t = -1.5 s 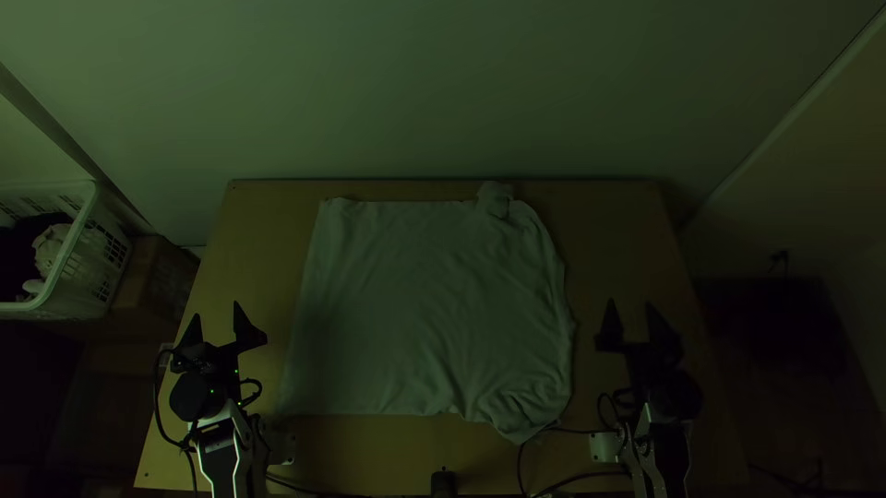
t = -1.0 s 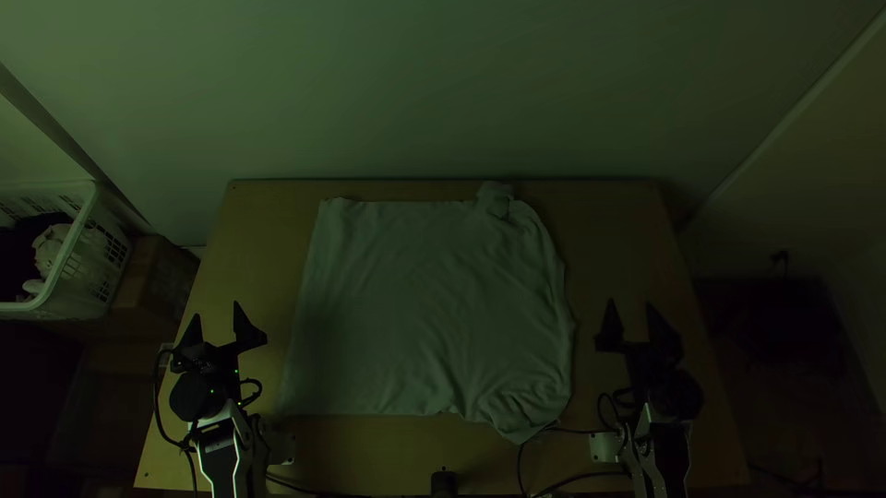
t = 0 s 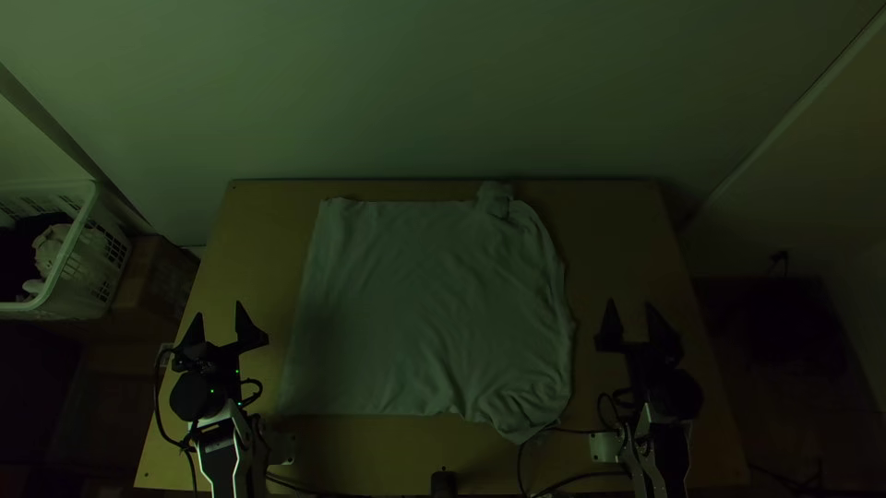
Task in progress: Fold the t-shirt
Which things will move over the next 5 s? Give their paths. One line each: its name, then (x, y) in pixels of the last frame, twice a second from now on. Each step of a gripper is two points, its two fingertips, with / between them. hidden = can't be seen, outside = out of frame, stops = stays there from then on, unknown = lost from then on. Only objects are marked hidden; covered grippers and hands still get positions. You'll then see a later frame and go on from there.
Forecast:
robot's left gripper: (200, 314)/(244, 301) (205, 309)/(249, 299) (184, 257)/(234, 249) (207, 190)/(256, 188) (247, 173)/(289, 172) (278, 182)/(314, 181) (292, 191)/(326, 191) (301, 199)/(334, 201) stops
robot's right gripper: (608, 298)/(647, 302) (615, 291)/(656, 294) (635, 233)/(681, 236) (610, 166)/(657, 167) (567, 148)/(607, 148) (536, 154)/(572, 155) (527, 170)/(560, 172) (522, 169)/(555, 171) (522, 174)/(555, 175) (518, 196)/(550, 197) (508, 200)/(539, 198)

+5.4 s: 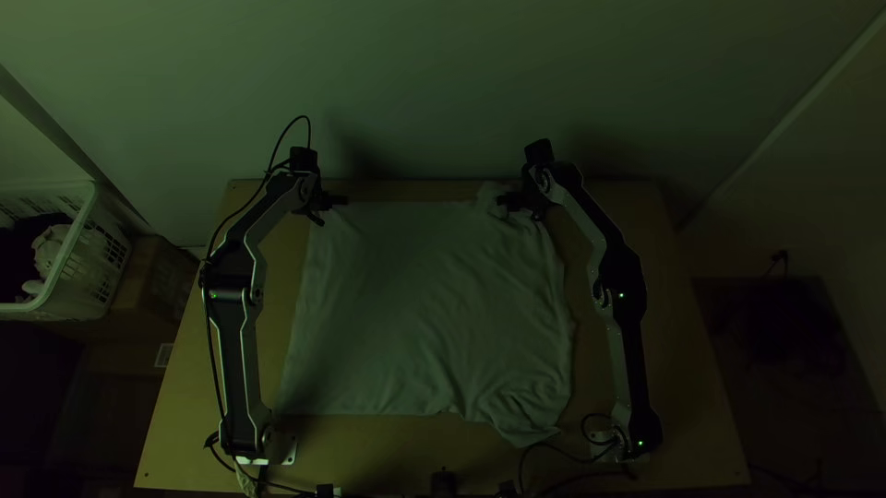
light grey t-shirt: (431, 310) (431, 310) (431, 307) (431, 306) (431, 310) (430, 317) (429, 324) stops
robot's left gripper: (301, 202)/(334, 203) (298, 202)/(330, 203) (293, 200)/(326, 200) (292, 193)/(327, 192) (283, 209)/(317, 207) (279, 226)/(314, 224) (275, 242)/(311, 240) (276, 260)/(313, 258) (271, 264)/(308, 261) (261, 293)/(300, 293) (251, 337)/(293, 339)
robot's right gripper: (503, 207)/(534, 205) (514, 204)/(544, 203) (529, 198)/(560, 199) (531, 193)/(563, 194) (533, 209)/(565, 208) (534, 230)/(568, 227) (538, 256)/(573, 253) (543, 276)/(578, 272) (557, 281)/(596, 281) (560, 335)/(601, 336) (549, 387)/(590, 382)

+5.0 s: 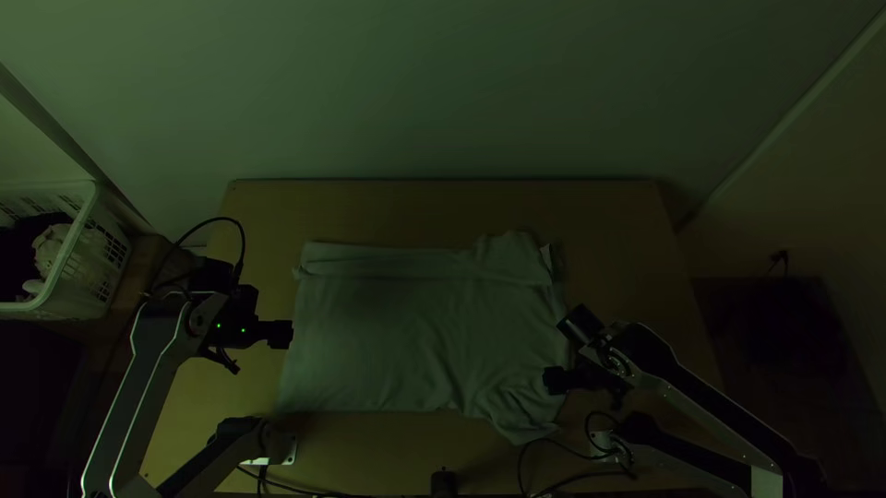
light grey t-shirt: (429, 329) (429, 329) (429, 329) (429, 329) (429, 329) (429, 329) (429, 329) (429, 329) (431, 328) (435, 322) (436, 304)
robot's left gripper: (251, 337)/(293, 339) (248, 357)/(290, 361) (247, 360)/(288, 365) (247, 363)/(288, 370) (244, 374)/(283, 387) (246, 389)/(281, 408) (254, 385)/(285, 407) (262, 383)/(289, 410) (267, 364)/(296, 390) (258, 344)/(290, 366) (255, 313)/(289, 334)
robot's right gripper: (549, 387)/(590, 382) (544, 413)/(584, 408) (535, 418)/(574, 412) (528, 415)/(566, 408) (527, 414)/(565, 406) (527, 414)/(564, 405) (527, 413)/(564, 405) (527, 413)/(564, 405) (526, 404)/(564, 398) (537, 374)/(576, 370) (539, 342)/(578, 338)

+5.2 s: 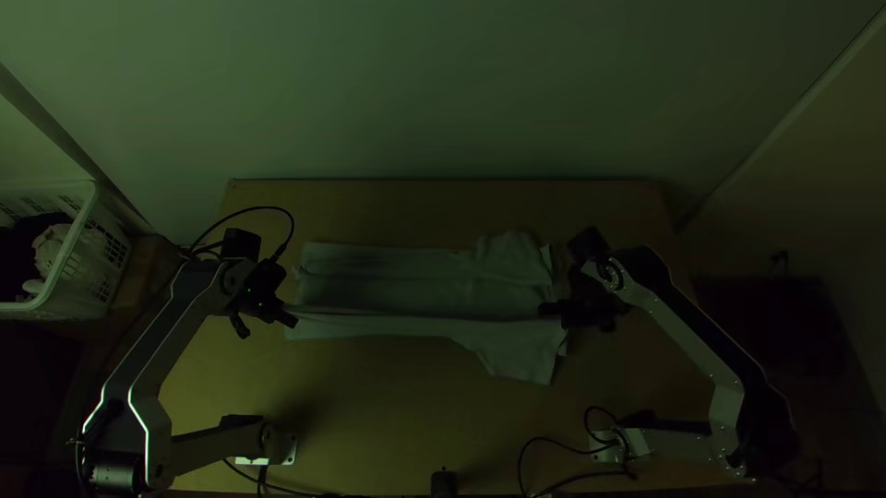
light grey t-shirt: (436, 297) (435, 289) (434, 281) (433, 277) (433, 277) (433, 277) (433, 277) (418, 275) (398, 274) (366, 272) (348, 269)
robot's left gripper: (256, 300)/(289, 320) (264, 265)/(297, 284) (273, 241)/(305, 259) (281, 238)/(311, 254) (289, 242)/(319, 251) (285, 264)/(311, 261) (303, 272)/(323, 265) (335, 266)/(356, 261) (327, 269)/(351, 265) (254, 272)/(285, 267) (205, 250)/(245, 253)
robot's right gripper: (542, 325)/(581, 323) (540, 298)/(578, 297) (536, 269)/(572, 271) (530, 255)/(564, 256) (535, 245)/(569, 243) (568, 213)/(607, 217) (585, 190)/(627, 198) (588, 194)/(631, 202) (586, 208)/(628, 216) stops

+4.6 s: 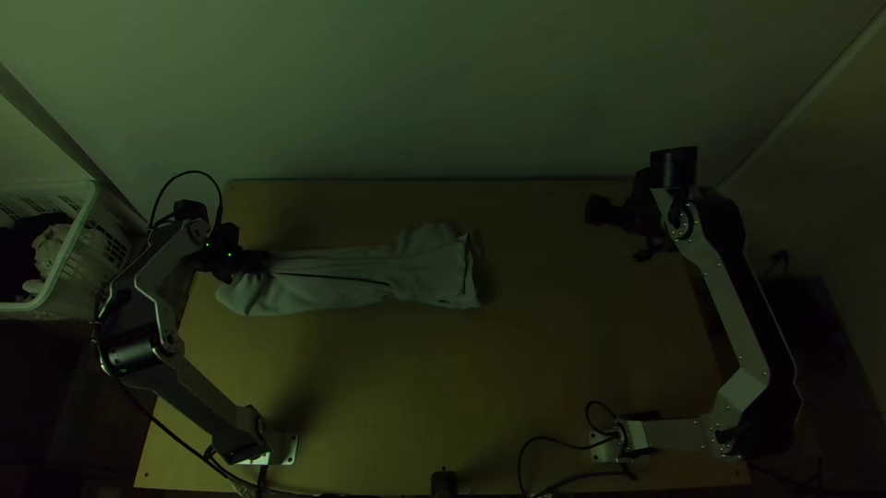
light grey t-shirt: (354, 271) (347, 268) (347, 266) (377, 267) (385, 270) stops
robot's left gripper: (240, 271)/(272, 267) (209, 242)/(249, 248) (267, 218)/(307, 232) (333, 225)/(370, 240) (371, 241)/(407, 255) (410, 243)/(446, 254) (362, 198)/(402, 203) (270, 162)/(317, 160) (227, 193)/(276, 188) (205, 235)/(254, 229) (217, 286)/(264, 281)
robot's right gripper: (585, 209)/(626, 218) (591, 214)/(632, 224) (599, 224)/(640, 235) (604, 237)/(646, 248) (602, 239)/(644, 250) (591, 247)/(632, 256) (598, 219)/(641, 225) (625, 183)/(675, 186) (650, 182)/(706, 183) (646, 225)/(700, 225) (628, 263)/(678, 262)

